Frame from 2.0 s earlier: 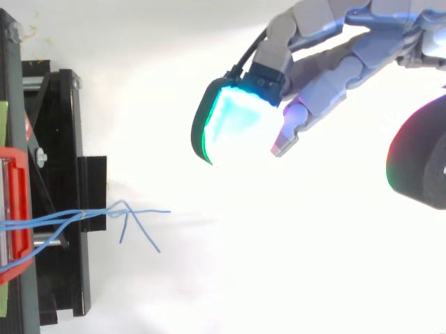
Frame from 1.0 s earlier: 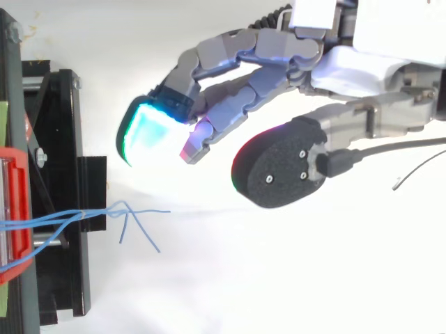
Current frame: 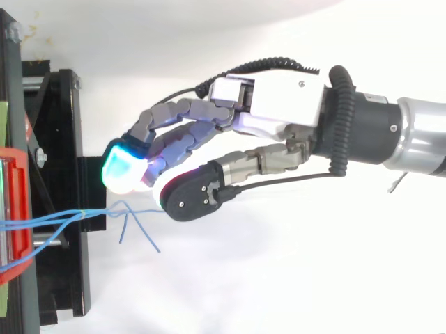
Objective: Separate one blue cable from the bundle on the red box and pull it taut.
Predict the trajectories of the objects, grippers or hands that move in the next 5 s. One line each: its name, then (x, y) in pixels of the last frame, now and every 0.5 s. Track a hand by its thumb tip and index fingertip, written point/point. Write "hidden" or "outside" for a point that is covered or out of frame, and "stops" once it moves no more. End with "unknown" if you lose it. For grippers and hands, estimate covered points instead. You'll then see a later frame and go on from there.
blue cable: (89, 214) (89, 214) (89, 215) (90, 215) (90, 215) (95, 222) (100, 228) (100, 232) (99, 234) (101, 238) (105, 237)
blue cable: (81, 216) (81, 216) (81, 217) (81, 217) (82, 217) (88, 224) (94, 230) (95, 235) (96, 236) (98, 241) (104, 241)
blue cable: (79, 219) (79, 219) (78, 219) (78, 219) (77, 219) (80, 224) (82, 229) (81, 235) (81, 239) (83, 246) (87, 245)
robot hand with glowing fingertips: (157, 199)/(118, 190) (150, 211)/(105, 198) (140, 215)/(95, 200) (131, 218)/(85, 202) (121, 222)/(75, 205) (119, 238)/(83, 218) (116, 255)/(90, 232) (104, 261)/(84, 246) (94, 263)/(77, 252) (96, 274)/(81, 261) (107, 279)/(94, 263)

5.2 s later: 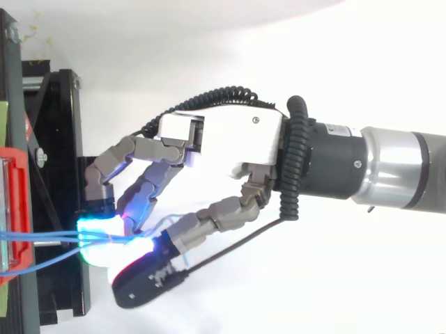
blue cable: (107, 236) (113, 234) (109, 233) (107, 232) (109, 232) (110, 232) (114, 227) (114, 218) (114, 222) (122, 225) (126, 226)
blue cable: (106, 241) (116, 239) (110, 240) (109, 240) (111, 241) (111, 242) (119, 234) (119, 225) (120, 228) (126, 232) (131, 235)
blue cable: (88, 245) (91, 246) (89, 250) (88, 255) (82, 267) (75, 277) (75, 277) (72, 280) stops
robot hand with glowing fingertips: (111, 281)/(99, 263) (103, 269)/(101, 261) (111, 275)/(98, 262) (113, 277)/(96, 262) (114, 271)/(106, 261) (122, 267)/(116, 260) (125, 257)/(120, 254) (125, 232)/(126, 238) (133, 244)/(128, 237) (131, 240)/(131, 240) (126, 227)/(135, 241)

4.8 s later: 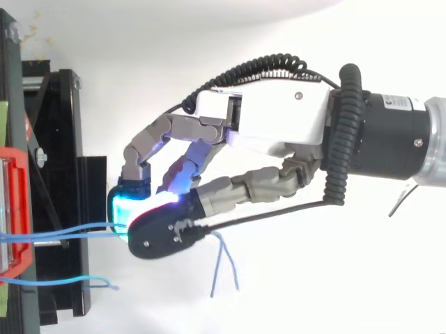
blue cable: (128, 226) (122, 226) (116, 225) (117, 225) (117, 225) (115, 227) (117, 227) (114, 229) (120, 228) stops
blue cable: (130, 235) (132, 237) (132, 237) (132, 237) (129, 237) (123, 239) (124, 239) (121, 244) (130, 243) (101, 233) (63, 221)
robot hand with glowing fingertips: (128, 236)/(132, 241) (122, 213)/(138, 240) (123, 214)/(140, 240) (140, 241)/(140, 240) (154, 262)/(141, 241) (161, 265)/(140, 243) (149, 259)/(141, 243) (155, 266)/(138, 245) (153, 256)/(147, 242) (154, 253)/(152, 241) (156, 253)/(154, 241)

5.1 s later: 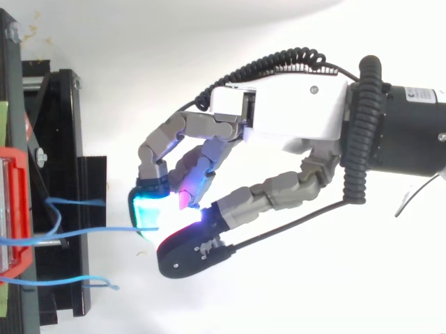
blue cable: (122, 229) (133, 225) (128, 220) (119, 221) (110, 227) (106, 229) stops
blue cable: (55, 219) (96, 232) (64, 223) (77, 228) (71, 223) (77, 226) (76, 225) (72, 223) (76, 225) stops
robot hand with glowing fingertips: (156, 253)/(155, 241) (191, 245)/(192, 234) (187, 239)/(186, 235) (180, 236)/(172, 237) (172, 246)/(162, 246) (169, 249)/(158, 248) stops

